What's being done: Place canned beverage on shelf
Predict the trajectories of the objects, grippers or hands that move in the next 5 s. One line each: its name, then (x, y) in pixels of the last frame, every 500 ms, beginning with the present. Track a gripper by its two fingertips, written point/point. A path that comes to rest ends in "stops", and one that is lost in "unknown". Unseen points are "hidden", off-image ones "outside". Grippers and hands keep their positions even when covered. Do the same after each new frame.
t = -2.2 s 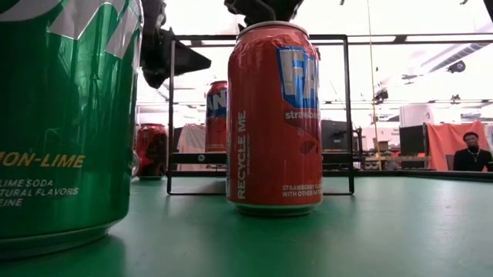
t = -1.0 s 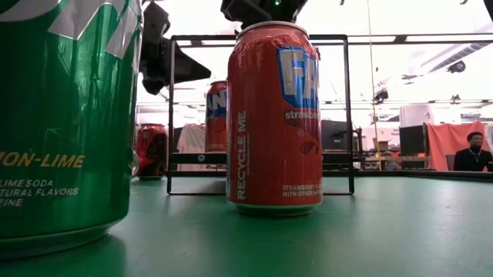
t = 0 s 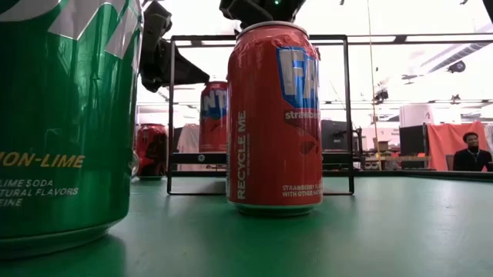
left gripper: (210, 76)/(208, 82) (209, 80)/(207, 84) (206, 81)/(205, 86) (204, 80)/(203, 85) (205, 81)/(203, 86) (203, 80)/(203, 85) (197, 88)/(195, 93) (200, 90)/(198, 95) (200, 90)/(197, 95) (200, 88)/(199, 92) (200, 85)/(199, 90)
right gripper: (230, 80)/(236, 82) (222, 78)/(228, 80) (223, 77)/(230, 80) (231, 80)/(238, 82) (225, 81)/(231, 83) (217, 79)/(223, 82) (221, 79)/(227, 82) (224, 79)/(230, 82) (224, 80)/(230, 83) (219, 81)/(226, 83) (216, 81)/(223, 83)

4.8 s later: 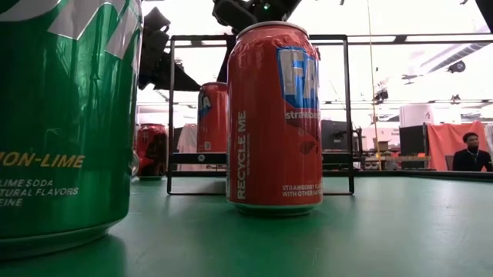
left gripper: (201, 86)/(200, 91) (200, 84)/(197, 88) (194, 99)/(192, 103) (199, 104)/(196, 108) stops
right gripper: (216, 81)/(223, 83) (216, 81)/(223, 83) (220, 82)/(226, 85) (222, 80)/(228, 82) (219, 82)/(226, 84) (218, 83)/(224, 86) (220, 86)/(226, 88) (226, 92)/(232, 94) (231, 98)/(237, 100) stops

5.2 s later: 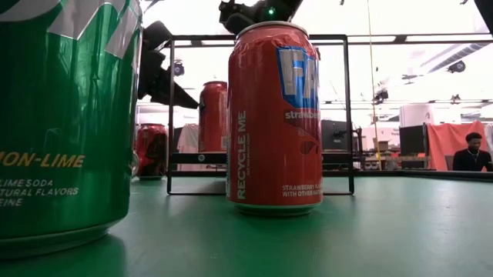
left gripper: (200, 104)/(197, 109) (191, 55)/(189, 58) (177, 18)/(176, 23) (173, 27)/(173, 32) (173, 25)/(173, 31) (173, 25)/(173, 30) (173, 26)/(173, 31) (174, 26)/(173, 31) (174, 26)/(173, 31) (175, 22)/(174, 27) (180, 5)/(179, 10)
right gripper: (234, 94)/(240, 96) (227, 63)/(233, 65) (216, 51)/(221, 55) (209, 70)/(216, 74) (209, 85)/(216, 88) (213, 85)/(220, 88) (258, 83)/(266, 85) (270, 85)/(277, 86) (266, 86)/(274, 88) (273, 70)/(280, 71) (291, 35)/(299, 36)

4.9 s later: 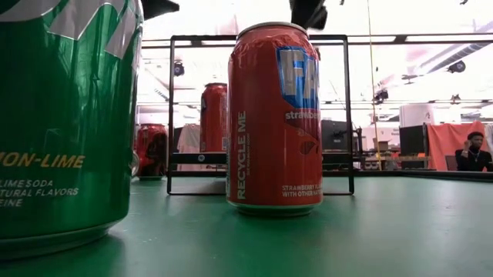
green Sprite can: (62, 119) (62, 119) (62, 119) (62, 119) (62, 119) (62, 119) (62, 119) (62, 119) (62, 118) (76, 66) hidden
right gripper: (291, 35)/(299, 36) outside outside outside outside outside outside (122, 37)/(65, 7) (119, 57)/(37, 31) (119, 65)/(19, 46) outside

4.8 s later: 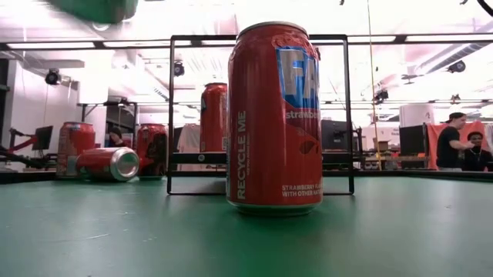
green Sprite can: (92, 2) hidden (267, 25) hidden hidden hidden hidden hidden hidden hidden hidden
left gripper: outside outside outside (143, 3)/(40, 7) (122, 4)/(37, 10) stops
right gripper: outside outside (254, 15)/(282, 19) (260, 54)/(290, 58) (266, 83)/(300, 86) (267, 102)/(302, 105) (267, 103)/(301, 106) (266, 105)/(301, 108) (266, 106)/(300, 109) (265, 106)/(301, 109) (263, 103)/(304, 106)

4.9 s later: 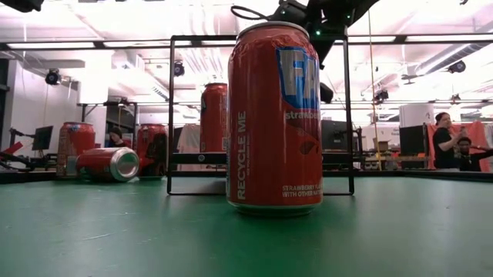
right gripper: (262, 104)/(303, 107) (265, 99)/(306, 102) (269, 95)/(308, 98) (270, 97)/(308, 100) (268, 92)/(307, 95) (268, 65)/(297, 68) (272, 81)/(292, 84) (276, 97)/(287, 99) (279, 97)/(287, 99) (273, 91)/(280, 93) (273, 95)/(280, 98)

